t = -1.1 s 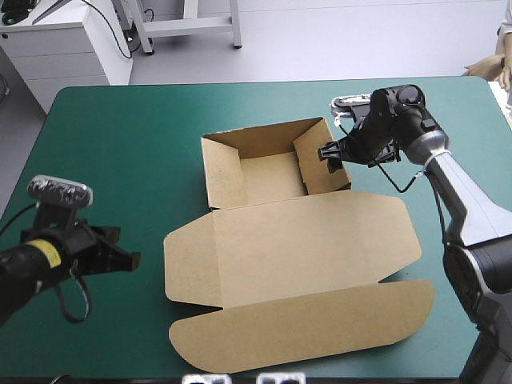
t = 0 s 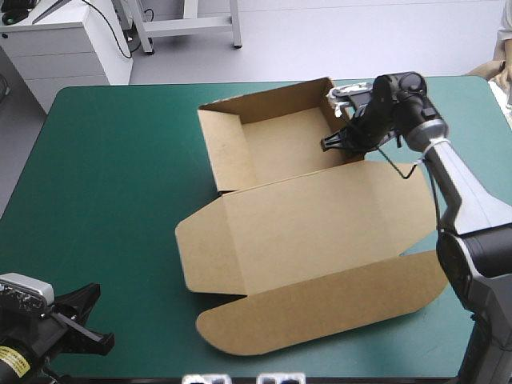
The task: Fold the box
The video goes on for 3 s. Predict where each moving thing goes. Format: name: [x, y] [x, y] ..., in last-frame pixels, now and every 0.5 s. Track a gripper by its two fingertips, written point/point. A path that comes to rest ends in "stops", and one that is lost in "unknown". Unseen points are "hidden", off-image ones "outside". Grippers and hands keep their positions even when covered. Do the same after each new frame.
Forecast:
brown cardboard box: [306, 219] [411, 176] [428, 193] [426, 203] stops
left gripper: [97, 288]/[111, 342] [97, 288]/[111, 342] [97, 288]/[111, 342] [97, 288]/[111, 342] [98, 292]/[112, 347] [100, 301]/[111, 361] [102, 311]/[109, 376]
right gripper: [345, 158]/[354, 154] [477, 139]/[487, 137] [500, 163]/[510, 162] [478, 148]/[505, 154] [462, 111]/[484, 134] [448, 182]/[455, 222] [433, 254]/[426, 309]

